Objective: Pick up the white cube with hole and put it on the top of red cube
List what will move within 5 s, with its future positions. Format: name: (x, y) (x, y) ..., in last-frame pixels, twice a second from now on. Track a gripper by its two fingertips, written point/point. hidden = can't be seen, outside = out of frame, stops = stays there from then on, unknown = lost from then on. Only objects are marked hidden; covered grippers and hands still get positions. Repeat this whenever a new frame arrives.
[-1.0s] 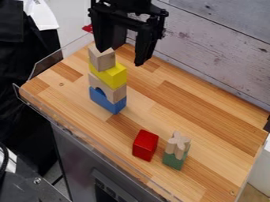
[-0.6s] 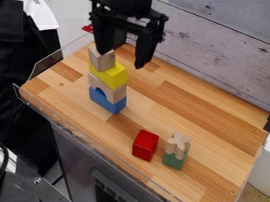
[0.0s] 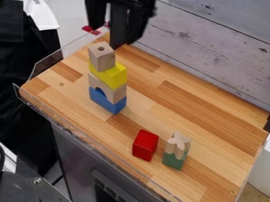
wooden cube with hole: (102, 56) (102, 56) (102, 56) (102, 56) (105, 56) (109, 61) (113, 65) (120, 104) (148, 118) (151, 121) (150, 128)
black robot gripper: (95, 29)/(130, 43) (78, 38)/(110, 52) (75, 46)/(105, 59) (77, 52)/(105, 65) (83, 57)/(102, 65) (84, 62)/(106, 72) (85, 66)/(111, 79) (95, 113)/(122, 125) (126, 124)/(152, 135) (130, 128)/(156, 137) (129, 134)/(156, 144)

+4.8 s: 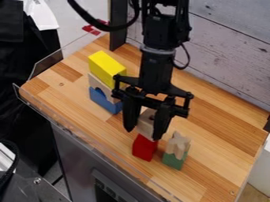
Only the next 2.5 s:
wooden cube with hole: (150, 124) (151, 134) (148, 133) stops
black robot gripper: (129, 131)/(156, 140) (130, 140)/(156, 149) (127, 138)/(153, 147) (123, 137)/(153, 146) (123, 104)/(159, 114) (124, 71)/(164, 82)

